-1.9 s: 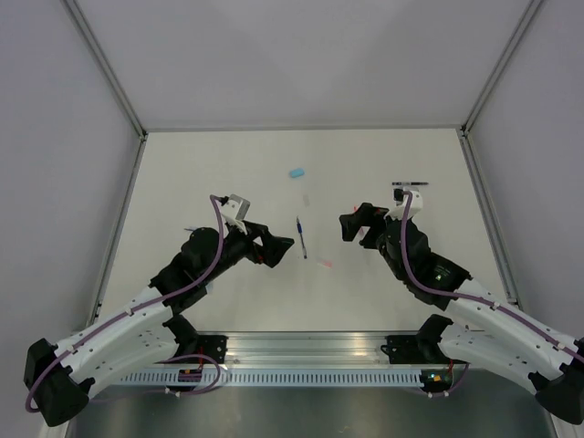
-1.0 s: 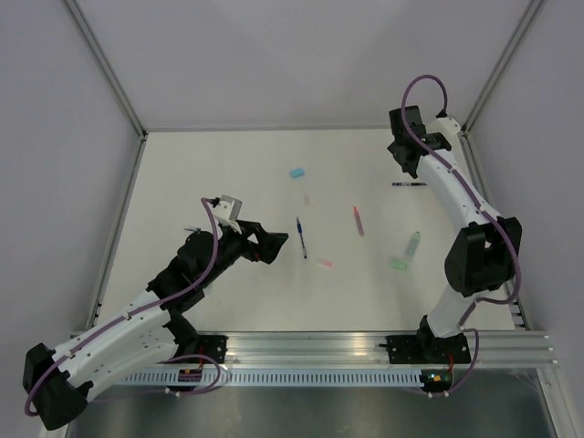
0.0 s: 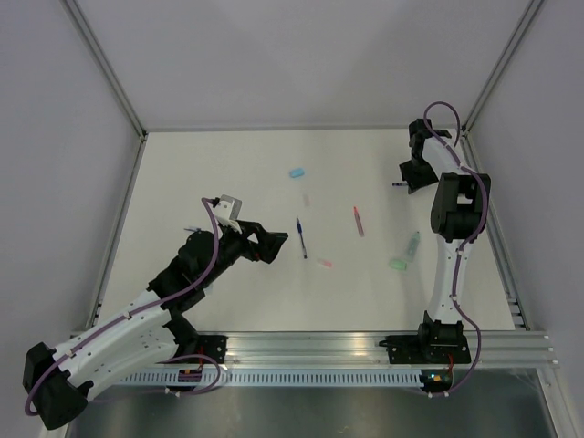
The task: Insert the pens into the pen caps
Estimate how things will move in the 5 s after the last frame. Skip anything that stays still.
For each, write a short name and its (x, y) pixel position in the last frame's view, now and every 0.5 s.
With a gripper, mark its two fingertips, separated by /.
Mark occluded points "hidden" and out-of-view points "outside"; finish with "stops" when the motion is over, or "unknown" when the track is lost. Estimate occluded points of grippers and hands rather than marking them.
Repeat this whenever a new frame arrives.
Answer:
dark purple pen: (410, 183) (412, 188) (414, 190) (402, 188) (363, 189) (326, 227) (317, 231) (312, 233) (314, 235) (321, 224) (346, 226)
robot's left gripper: (261, 223)/(286, 232) (260, 223)/(285, 232) (260, 223)/(285, 232) (261, 225)/(286, 233) (276, 217)/(299, 222) (289, 213)/(309, 218) (307, 211)/(321, 217) (317, 219)/(319, 220) (321, 222)/(321, 222) (305, 213)/(322, 218) (239, 187)/(261, 177)
robot's right gripper: (406, 181)/(412, 193) (408, 189)/(411, 196) (412, 194)/(412, 194) (407, 206)/(407, 206) (365, 189)/(365, 189) (326, 238)/(326, 238) (317, 237)/(317, 237) (312, 239)/(312, 239) (306, 247)/(310, 245) (314, 238)/(314, 238) (337, 237)/(337, 237)

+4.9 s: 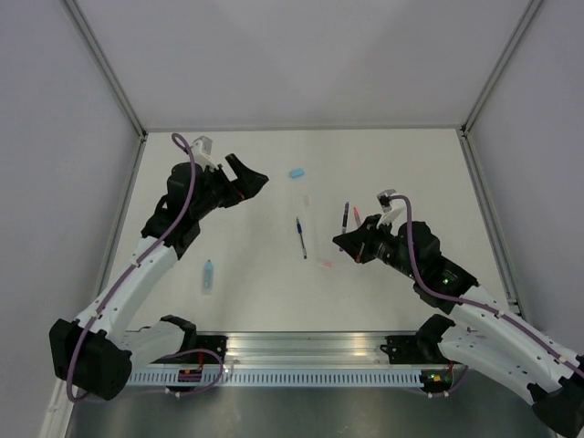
dark purple pen: (344, 226) (363, 223) stops
robot's left gripper: (245, 187)/(267, 178) (253, 210)/(273, 200) (271, 205)/(292, 200) (276, 194)/(297, 192) (283, 188)/(304, 187) (299, 196)/(316, 197) (301, 197)/(316, 198) (295, 200)/(307, 201) (294, 200)/(305, 201) stops
robot's right gripper: (336, 238)/(336, 238) (354, 233)/(354, 233) stops

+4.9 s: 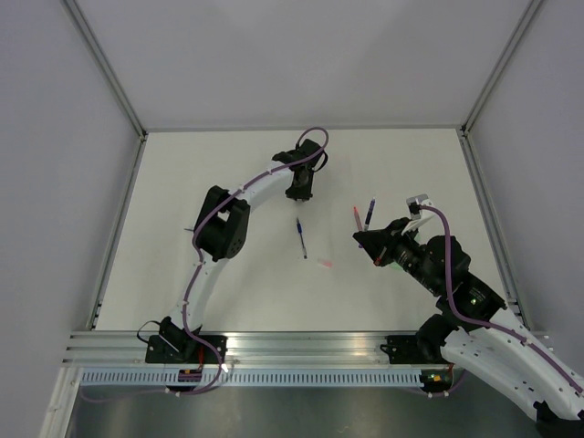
dark purple pen: (366, 223) (365, 223) (352, 225) (329, 230) (308, 239) (305, 240) (302, 241) (299, 243) (296, 245) stops
clear pen cap: (300, 200) (296, 203) (296, 201) (297, 195) (305, 200) (301, 200) (298, 203) (295, 206) (293, 207) stops
robot's left gripper: (298, 200)/(303, 201) (299, 201)/(301, 201) (287, 213)/(289, 213) (294, 195)/(296, 195) (305, 198)/(306, 198) (301, 197)/(302, 197) (298, 202)/(299, 202) (295, 209)/(296, 210) (292, 204)/(293, 205) stops
robot's right gripper: (357, 233)/(357, 233) (357, 232)/(357, 232) (349, 233)/(349, 233) (323, 241)/(323, 241) (301, 251)/(301, 251) (298, 252)/(298, 252) (291, 257)/(291, 257) (292, 255)/(292, 255) (289, 258)/(289, 258) (288, 259)/(288, 259) (286, 254)/(286, 254)

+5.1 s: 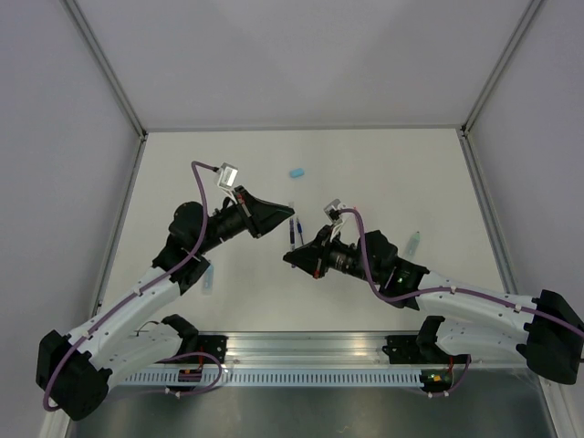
dark purple pen: (292, 242) (289, 241) (288, 241) (286, 243) (284, 247) (283, 246) (283, 238) (283, 229) (282, 224) (282, 220) (283, 238)
clear pen cap: (291, 210) (287, 210) (285, 211) (283, 213) (280, 217) (276, 217) (275, 210) (271, 203) (270, 198) (270, 194) (276, 213)
robot's left gripper: (292, 209)/(293, 209) (287, 213)/(289, 215) (286, 210)/(297, 220) (286, 203)/(297, 211) (291, 216)/(291, 216) (286, 216)/(286, 216) (287, 207)/(287, 207) (283, 200)/(283, 200) (279, 195)/(279, 195) (281, 188)/(281, 188) (289, 217)/(290, 217)
robot's right gripper: (286, 254)/(286, 254) (283, 255)/(283, 255) (281, 254)/(281, 254) (280, 256)/(280, 256) (280, 262)/(280, 262) (280, 258)/(280, 258) (282, 247)/(282, 247) (283, 237)/(283, 237) (284, 231)/(284, 231) (282, 228)/(282, 228) (290, 213)/(297, 208)

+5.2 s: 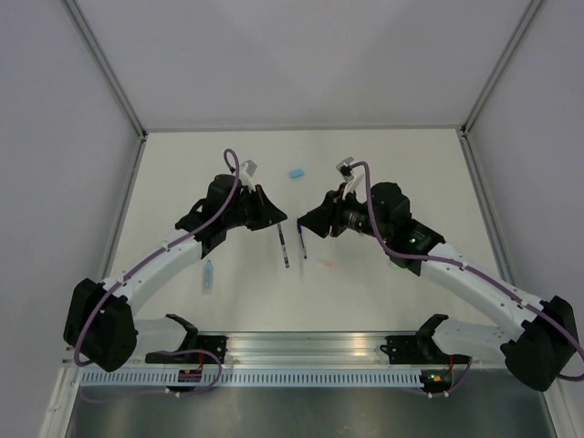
dark purple pen: (283, 245) (276, 228) (271, 230) stops
clear pen cap: (278, 220) (273, 205) (270, 209) stops
blue ballpoint pen: (301, 237) (301, 237) (301, 237) (301, 237) (301, 237) (301, 237) (301, 237) (301, 237) (301, 227) (295, 220) (284, 223)
robot's left gripper: (285, 216)/(285, 216) (277, 205)/(277, 205) (271, 208)/(272, 208) (267, 210)/(274, 209) (251, 216)/(275, 212) (236, 222)/(261, 218) (230, 220)/(254, 216) (228, 221)/(252, 216) (247, 232)/(266, 224) (261, 228)/(277, 220) (271, 219)/(282, 214)
robot's right gripper: (300, 218)/(308, 213) (322, 223)/(332, 219) (324, 223)/(334, 219) (324, 225)/(334, 221) (309, 228)/(319, 226) (292, 232)/(301, 230) (302, 245)/(309, 243) (304, 245)/(305, 245) (307, 240)/(307, 240) (302, 230)/(302, 230) (282, 235)/(282, 235)

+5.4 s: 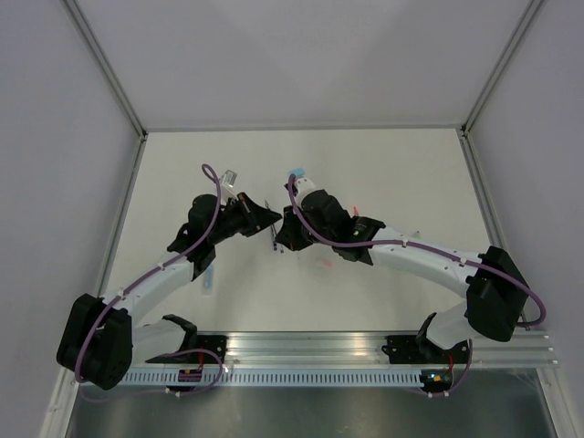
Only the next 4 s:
blue ballpoint pen: (274, 226) (281, 223) (303, 212) (318, 213) (322, 214) stops
robot's left gripper: (280, 216)/(280, 216) (282, 217)/(282, 217) (261, 204)/(279, 196) (196, 204)/(214, 185) (184, 186)/(207, 193) (185, 205)/(200, 220) (188, 218)/(199, 231) (190, 220)/(199, 231) (192, 224)/(198, 232)
robot's right gripper: (278, 238)/(279, 237) (276, 245)/(276, 245) (297, 231)/(297, 231) (317, 230)/(317, 230) stops

